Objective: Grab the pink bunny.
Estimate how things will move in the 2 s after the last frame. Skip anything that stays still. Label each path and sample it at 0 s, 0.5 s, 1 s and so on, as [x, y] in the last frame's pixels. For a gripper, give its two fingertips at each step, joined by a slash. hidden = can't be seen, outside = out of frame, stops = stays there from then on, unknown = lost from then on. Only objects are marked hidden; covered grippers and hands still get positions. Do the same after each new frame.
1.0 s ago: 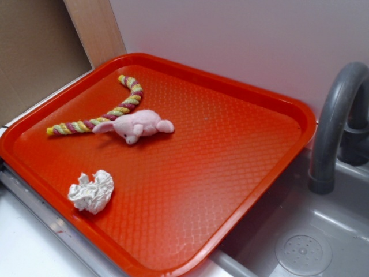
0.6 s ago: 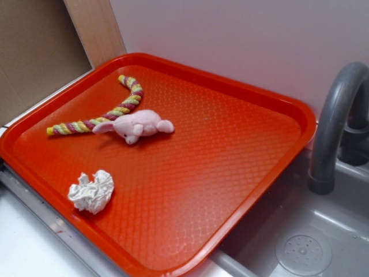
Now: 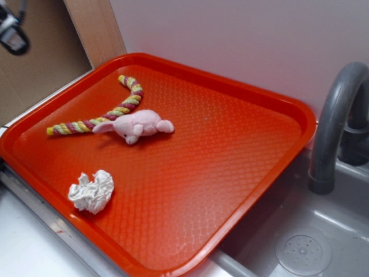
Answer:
pink plush bunny: [137, 125] [137, 125] [137, 125] [128, 118] [95, 81]
robot's right gripper: [17, 29]/[24, 46] [109, 78]/[110, 105] [138, 116]/[139, 145] [147, 128]/[149, 151] [100, 85]/[112, 99]

